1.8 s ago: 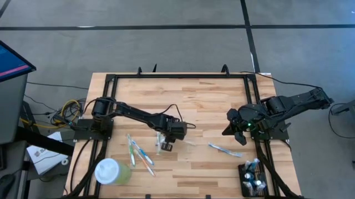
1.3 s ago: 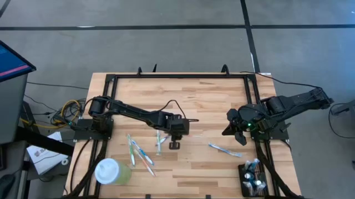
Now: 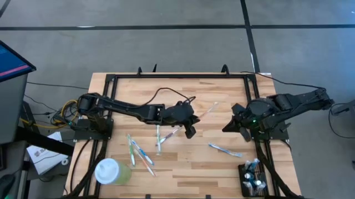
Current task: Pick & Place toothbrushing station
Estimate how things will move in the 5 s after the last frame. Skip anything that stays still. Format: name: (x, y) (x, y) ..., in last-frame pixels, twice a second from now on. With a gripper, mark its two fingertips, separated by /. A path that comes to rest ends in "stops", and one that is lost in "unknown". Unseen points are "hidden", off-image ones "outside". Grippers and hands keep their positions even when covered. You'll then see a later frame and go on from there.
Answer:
orange toothbrush in clear wrapper: (204, 114) (209, 108) (212, 109) (211, 110) (211, 111) (211, 110) (211, 109) (212, 110) (213, 112) (216, 114) (226, 120)
robot's left gripper: (199, 118)/(200, 119) (205, 113)/(206, 115) (210, 117)/(211, 119) (210, 119)/(210, 120) (210, 121)/(210, 122) (210, 118)/(210, 119) (210, 117)/(210, 118) (209, 115)/(210, 116) (210, 116)/(211, 120) (209, 116)/(212, 124) (207, 114)/(210, 122)
robot's right gripper: (222, 130)/(222, 130) (225, 119)/(225, 119) (228, 114)/(228, 114) (224, 113)/(220, 107) (218, 108)/(215, 102) (213, 108)/(210, 102) (213, 104)/(210, 99) (212, 103)/(211, 101) (211, 104)/(211, 104) (215, 106)/(215, 106) (225, 114)/(225, 114)

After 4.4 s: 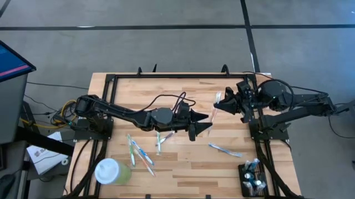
orange toothbrush in clear wrapper: (214, 113) (224, 118) (230, 128) (233, 142) (243, 160) (259, 179) (270, 188) (272, 191) (269, 192) (264, 193) (261, 193)
robot's left gripper: (209, 116)/(212, 123) (207, 114)/(210, 122) (207, 124)/(208, 134) (205, 136)/(205, 147) (203, 145)/(202, 157) (201, 140)/(203, 152) (200, 135)/(203, 145) (199, 134)/(203, 143) stops
robot's right gripper: (214, 106)/(214, 105) (224, 112)/(224, 112) (230, 126)/(230, 125) (233, 134)/(233, 134) (241, 153)/(241, 153) (264, 174)/(264, 173) (276, 191)/(275, 191) (279, 191)/(279, 191) (275, 198)/(274, 197) outside outside

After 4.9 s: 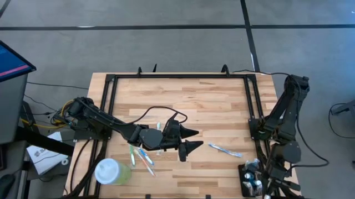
orange toothbrush in clear wrapper: (261, 193) (258, 191) (257, 190) (256, 190) (256, 188) stops
robot's right gripper: outside (257, 195)/(257, 195) (261, 195)/(260, 195) (259, 193)/(259, 192) (258, 192)/(258, 191) (256, 193)/(256, 193) (255, 191)/(255, 191) (255, 190)/(255, 190) (256, 191)/(256, 191) (259, 194)/(259, 194) (258, 195)/(258, 194)

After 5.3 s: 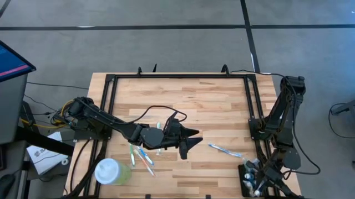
orange toothbrush in clear wrapper: (254, 190) (254, 190) (254, 190) (255, 190) (256, 189) (254, 186) (251, 182) (247, 179) (248, 180) (250, 184) (252, 187)
robot's right gripper: (260, 197)/(260, 197) (258, 197)/(258, 196) (258, 197)/(258, 197) (260, 198)/(260, 198) (259, 196)/(259, 196) (259, 190)/(259, 190) (254, 178)/(253, 178) (247, 172)/(247, 171) (248, 173)/(248, 173) (251, 179)/(251, 179) (250, 186)/(250, 186)

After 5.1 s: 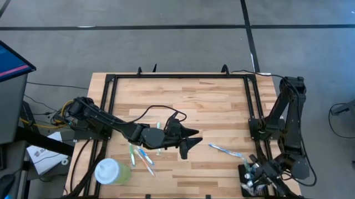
robot's right gripper: (250, 186)/(250, 186) (252, 188)/(252, 187) (252, 188)/(252, 187) (252, 187)/(252, 187) (255, 190)/(254, 189) stops

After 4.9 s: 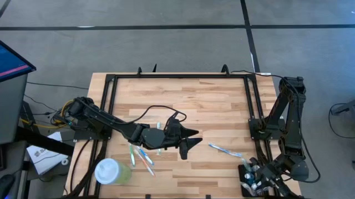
robot's left gripper: (199, 132)/(202, 138) (199, 132)/(202, 138) (199, 132)/(202, 138) (199, 132)/(202, 138) (199, 132)/(202, 139) (199, 132)/(202, 139) (199, 133)/(203, 141) (200, 134)/(203, 142) (200, 133)/(203, 141) (198, 136)/(201, 144) (189, 133)/(194, 140)
robot's right gripper: (256, 191)/(254, 188) (257, 193)/(250, 184) (260, 191)/(252, 183) (261, 187)/(258, 185) (252, 188)/(252, 188) (247, 190)/(247, 190) (250, 189)/(250, 189) (250, 189)/(250, 189) (249, 182)/(249, 182) (243, 169)/(243, 169) (234, 159)/(234, 159)

